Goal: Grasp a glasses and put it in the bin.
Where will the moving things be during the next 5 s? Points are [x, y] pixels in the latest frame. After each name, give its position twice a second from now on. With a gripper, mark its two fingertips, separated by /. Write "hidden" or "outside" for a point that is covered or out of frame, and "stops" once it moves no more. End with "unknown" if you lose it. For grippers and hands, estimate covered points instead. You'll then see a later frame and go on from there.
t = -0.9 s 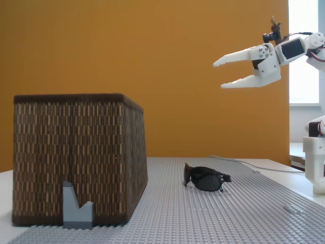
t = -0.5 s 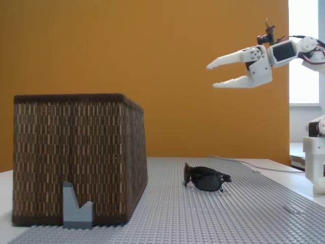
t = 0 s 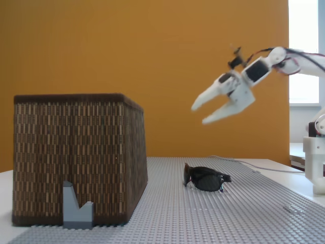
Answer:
black sunglasses: [206, 178] [206, 178] [206, 178] [206, 178] [211, 176] [197, 135] [166, 114] [128, 113] hidden hidden hidden
gripper: [201, 122]/[193, 111] [206, 154]/[194, 148] [212, 169]/[200, 166] [203, 168]/[191, 163] [208, 180]/[206, 179] [196, 132]/[196, 132] [158, 58]/[158, 58] [125, 75]/[125, 75] [120, 101]/[112, 80] [179, 38]/[174, 13] [223, 73]/[215, 51]

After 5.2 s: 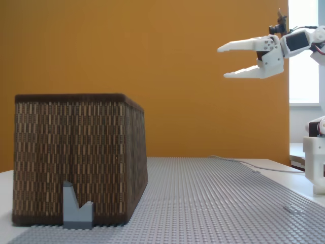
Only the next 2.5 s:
gripper: [223, 75]/[216, 54] [226, 79]/[218, 53] [225, 79]/[218, 55] [224, 77]/[219, 59] [224, 76]/[217, 53] [225, 75]/[225, 75]

